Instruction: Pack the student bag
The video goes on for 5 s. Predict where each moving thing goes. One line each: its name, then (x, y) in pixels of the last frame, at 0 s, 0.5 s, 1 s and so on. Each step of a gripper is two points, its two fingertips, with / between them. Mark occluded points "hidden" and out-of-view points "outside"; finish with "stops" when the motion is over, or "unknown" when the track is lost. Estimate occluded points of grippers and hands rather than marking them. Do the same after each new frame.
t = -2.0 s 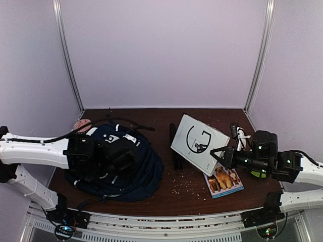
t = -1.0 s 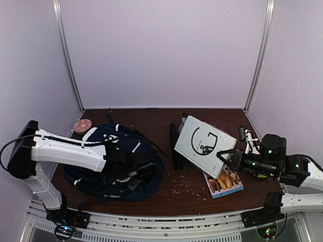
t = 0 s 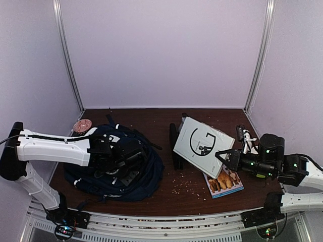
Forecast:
pale grey book with letter G: (204, 147) (205, 146) (204, 146) (194, 151) (169, 162) (147, 168) (131, 163) hidden hidden (111, 157) (111, 157)
robot's left gripper: (121, 165)/(138, 180) (123, 169)/(137, 182) (122, 168)/(135, 181) (119, 160)/(120, 161) (97, 144)/(99, 145) (99, 145)/(100, 146) (104, 143)/(105, 143) (106, 145)/(107, 145) (107, 146)/(109, 146) (105, 144)/(106, 144) (105, 144)/(106, 144)
robot's right gripper: (217, 154)/(219, 154) (218, 153)/(220, 153) (217, 153)/(220, 153) (215, 148)/(217, 148) (191, 156)/(193, 157) (162, 172)/(164, 173) (140, 159)/(141, 161) (128, 157)/(130, 159) (121, 154)/(127, 162) (124, 154)/(135, 164) (131, 161)/(137, 166)

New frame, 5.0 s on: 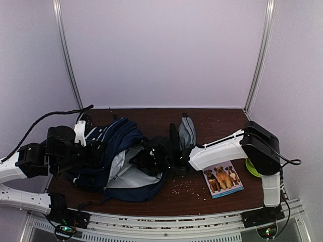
children's book with dogs on cover: (220, 174) (220, 174) (220, 174) (220, 174) (220, 174) (220, 174) (219, 174) (214, 175) (212, 176) stops
robot's left gripper: (105, 144)/(106, 144) (105, 145)/(107, 145) (102, 143)/(103, 143) (106, 150)/(111, 151) (115, 143)/(135, 152) (175, 154)/(195, 162) (190, 154)/(210, 162) (185, 161)/(204, 170) (197, 178)/(207, 183) (198, 185)/(204, 187) (199, 184)/(203, 186)
robot's right gripper: (131, 160)/(138, 166) (122, 159)/(125, 162) (122, 156)/(131, 163) (172, 142)/(182, 145) (230, 148)/(243, 152) (232, 166)/(245, 172) (227, 171)/(239, 177) (219, 178)/(229, 185) (222, 177)/(231, 184) (223, 177)/(232, 184) (218, 178)/(223, 182)

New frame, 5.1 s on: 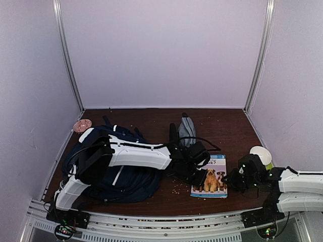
children's book with dogs on cover: (209, 176) (216, 174) (224, 152) (215, 137) (203, 138) (186, 134) (162, 115) (141, 99) (142, 101) (160, 106) (182, 111)
robot's left gripper: (200, 184)/(203, 185) (197, 182)/(204, 185) (175, 148)/(195, 154) (155, 136)/(173, 141) (163, 135)/(176, 135) (172, 133)/(178, 131) (159, 123)/(159, 123) (124, 89)/(124, 88) (125, 96)/(125, 95) (122, 98)/(122, 95) (111, 124)/(125, 124)
robot's right gripper: (221, 181)/(223, 183) (229, 175)/(229, 175) (239, 152)/(239, 153) (236, 140)/(236, 140) (225, 141)/(225, 141) (216, 146)/(216, 146) (216, 143)/(214, 140) (188, 130)/(188, 135) (173, 108)/(171, 116) (167, 110)/(167, 110) (206, 116)/(206, 116)

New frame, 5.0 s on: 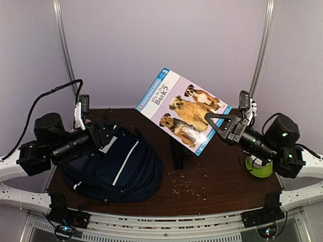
children's book with dogs on cover: (183, 111) (211, 137) (210, 142) (205, 143) (186, 152) (162, 163) (140, 169) (132, 158) hidden hidden hidden
robot's left gripper: (111, 124)/(125, 124) (128, 163)/(146, 180) (123, 165)/(139, 182) (128, 170)/(131, 173) (104, 144)/(105, 145) (97, 143)/(98, 144) (98, 142)/(99, 143) (97, 142)/(99, 143) (100, 143)/(101, 143) (104, 144)/(105, 144) (105, 143)/(106, 144)
robot's right gripper: (206, 116)/(206, 116) (227, 144)/(228, 144) (226, 145)/(226, 145) (222, 146)/(222, 146) (205, 148)/(205, 148) (176, 165)/(177, 165) (154, 164)/(155, 165) (147, 156)/(147, 156) (131, 151)/(132, 151) (124, 156)/(125, 157) (127, 160)/(134, 168)

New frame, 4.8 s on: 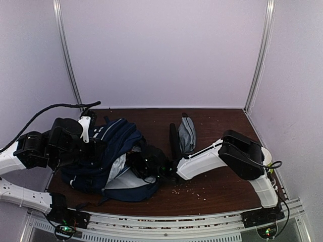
navy blue backpack: (112, 160) (112, 160) (112, 160) (112, 160) (111, 160) (111, 160) (111, 161) (110, 165) (110, 167) stops
children's book with dogs on cover: hidden (115, 153) (115, 153) hidden hidden hidden (105, 150) (104, 152) stops
robot's left gripper: (105, 144)/(106, 144) (104, 143)/(105, 143) (106, 144)/(107, 144) (106, 144)/(108, 144) (107, 145)/(108, 145) (98, 141)/(99, 141) (92, 145)/(93, 145) (87, 148)/(88, 148) (84, 152)/(84, 152) stops
robot's right gripper: (124, 159)/(129, 166) (129, 156)/(136, 165) (132, 163)/(135, 167) (128, 163)/(128, 163) (116, 158)/(117, 159) (117, 152)/(124, 160) (148, 145)/(158, 150) (200, 144)/(217, 148) (178, 153)/(194, 154) (170, 164)/(187, 163) (171, 161)/(184, 161)

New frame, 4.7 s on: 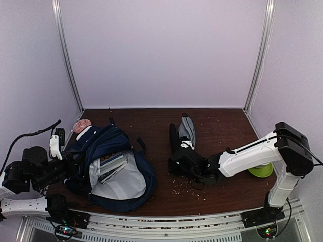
flat black zip case: (175, 146) (175, 144) (174, 142) (148, 169) (133, 175) (114, 176) (98, 180) (94, 180) (91, 179) (91, 179) hidden
robot's left gripper: (82, 152)/(83, 152) (82, 152)/(83, 152) (78, 149)/(79, 149) (77, 144)/(78, 144) (79, 143)/(80, 144) (82, 144)/(83, 144) (87, 143)/(88, 143) (89, 143)/(90, 143) (92, 145)/(93, 146) (89, 144)/(90, 145) (86, 143)/(87, 143)
robot's right gripper: (169, 161)/(185, 160) (175, 161)/(181, 160) (185, 157)/(187, 156) (172, 178)/(173, 178) (156, 189)/(157, 189) (132, 175)/(133, 176) (114, 186)/(115, 187) (99, 182)/(101, 182) (87, 178)/(91, 180) (93, 176)/(104, 182) (114, 178)/(126, 182)

